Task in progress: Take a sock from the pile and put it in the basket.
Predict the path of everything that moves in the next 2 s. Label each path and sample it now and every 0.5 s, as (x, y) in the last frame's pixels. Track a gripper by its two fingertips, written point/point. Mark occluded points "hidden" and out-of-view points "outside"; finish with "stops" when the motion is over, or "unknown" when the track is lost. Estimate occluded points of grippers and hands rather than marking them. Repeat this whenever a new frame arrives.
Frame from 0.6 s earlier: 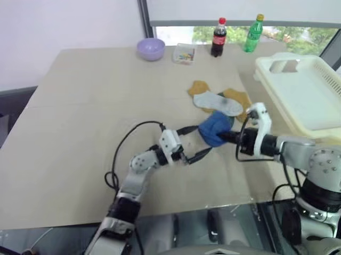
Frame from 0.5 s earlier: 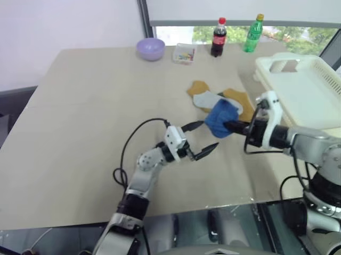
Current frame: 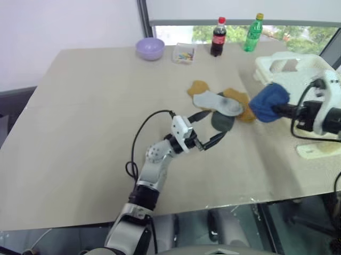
blue sock: (270, 102) (309, 92) (302, 105) stops
left gripper: (211, 111)/(226, 132) (215, 112)/(231, 133) (215, 112)/(231, 134) (199, 119)/(214, 138) (164, 137)/(179, 154)
right gripper: (272, 108)/(274, 106) (309, 99)/(311, 97) (326, 99)/(335, 96) (260, 114)/(277, 104) (242, 166)/(254, 150)

